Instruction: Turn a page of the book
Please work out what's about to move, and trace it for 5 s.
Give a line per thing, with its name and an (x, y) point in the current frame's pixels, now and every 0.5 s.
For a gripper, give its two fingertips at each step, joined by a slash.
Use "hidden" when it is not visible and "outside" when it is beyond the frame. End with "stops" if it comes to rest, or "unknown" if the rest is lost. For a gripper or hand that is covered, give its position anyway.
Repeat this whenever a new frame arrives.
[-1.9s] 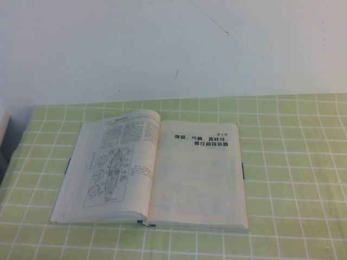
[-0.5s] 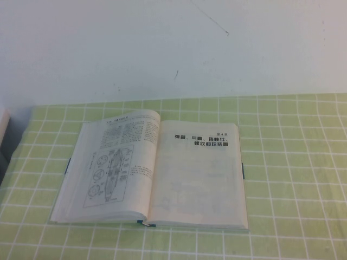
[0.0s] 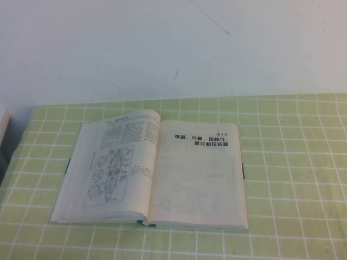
robot's left gripper: outside outside outside outside outside (48, 168)/(48, 168) (114, 141)/(114, 141) (137, 155)/(137, 155) (140, 159)/(140, 159) (132, 163)/(132, 163) (135, 171)/(135, 171)
robot's right gripper: outside outside outside outside outside outside outside (301, 178)/(301, 178) (245, 182)/(248, 181) (228, 178)/(241, 176) (227, 182)/(240, 181)

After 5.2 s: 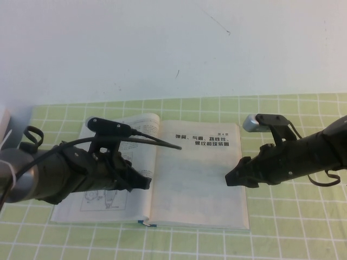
printed book page: (197, 172) (197, 172) (197, 172) (197, 172) (195, 171) (194, 170) (192, 169) (190, 167) (188, 165) (189, 164) (186, 159)
robot's left gripper: (135, 174)/(135, 174) (137, 176)/(137, 176) (137, 176)/(137, 176) (138, 176)/(138, 176) (138, 177)/(138, 177) (142, 179)/(142, 179) (183, 180)/(183, 180) (242, 222)/(242, 222) (221, 215)/(221, 215) (209, 207)/(209, 207) (201, 197)/(201, 197)
robot's right gripper: (227, 181)/(241, 180) (225, 177)/(239, 176) (221, 180)/(235, 180) (225, 182)/(238, 182) (217, 178)/(230, 177) (213, 178)/(225, 177) (206, 179)/(218, 181) (198, 165)/(208, 169) (194, 161)/(204, 165) (193, 159)/(202, 164) (214, 138)/(221, 144)

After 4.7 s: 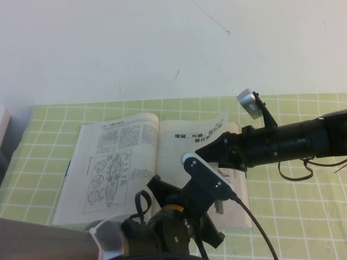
printed book page: (189, 164) (183, 156) (159, 146) (141, 142) (124, 149) (111, 169) stops
robot's left gripper: (204, 200)/(204, 200) (189, 188)/(189, 189) (167, 183)/(167, 184) (126, 179)/(126, 179) (128, 128)/(128, 128) (189, 121)/(189, 121) (206, 186)/(206, 186) (115, 140)/(115, 140) (50, 128)/(50, 128) (13, 129)/(13, 129) (12, 130)/(12, 130)
robot's right gripper: (196, 156)/(204, 161) (223, 138)/(229, 142) (212, 195)/(212, 195) (210, 206)/(210, 206) (214, 202)/(214, 202) (289, 147)/(289, 147) outside outside outside outside outside

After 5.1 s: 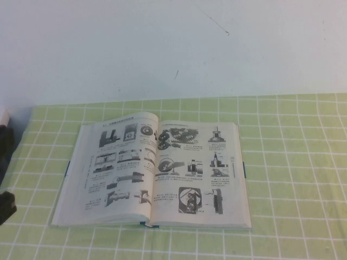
robot's left gripper: (11, 130)/(11, 130) (8, 231)/(8, 231) (12, 256)/(12, 256) outside stops

